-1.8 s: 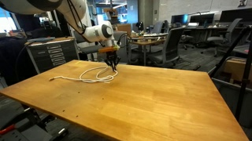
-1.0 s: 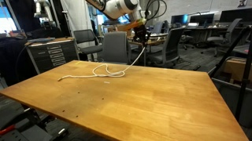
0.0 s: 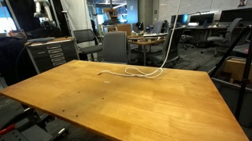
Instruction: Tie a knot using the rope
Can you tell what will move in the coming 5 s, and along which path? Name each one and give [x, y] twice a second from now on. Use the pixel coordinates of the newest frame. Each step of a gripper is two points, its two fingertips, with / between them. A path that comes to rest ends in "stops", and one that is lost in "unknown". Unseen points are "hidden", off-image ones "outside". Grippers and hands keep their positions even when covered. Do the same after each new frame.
white rope: [150, 63] [151, 72] [150, 74] [152, 76] [154, 78] stops
gripper: outside [175, 36]/[174, 37] [173, 49]/[171, 50] [174, 46]/[164, 52] [155, 44]/[142, 50] [144, 40]/[131, 44] [148, 43]/[136, 49] [158, 39]/[144, 44] [145, 64]/[129, 65] [139, 73]/[123, 74] [132, 60]/[120, 64]

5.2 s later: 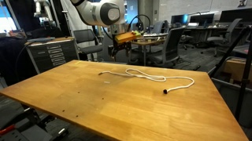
white rope: [154, 78] [154, 78] [154, 78] [154, 78] [153, 78] [151, 77] [148, 77] [142, 75] [118, 69] [104, 61] [99, 49]
gripper: [127, 57]/[116, 61] [124, 57]/[116, 63] [119, 66]/[108, 69] [114, 70]/[103, 72] [118, 70]/[109, 74] [116, 73]/[113, 74] [116, 72]/[115, 73] [101, 54]/[100, 54] [80, 28]/[79, 28] [79, 8]/[78, 8] outside

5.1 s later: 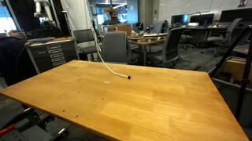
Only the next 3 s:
white rope: [99, 47] [98, 48] [99, 52] [108, 58] [114, 64] [117, 68] [116, 73]
gripper: outside outside outside outside [129, 18]/[127, 19] [140, 37]/[138, 37] [133, 50]/[126, 50]

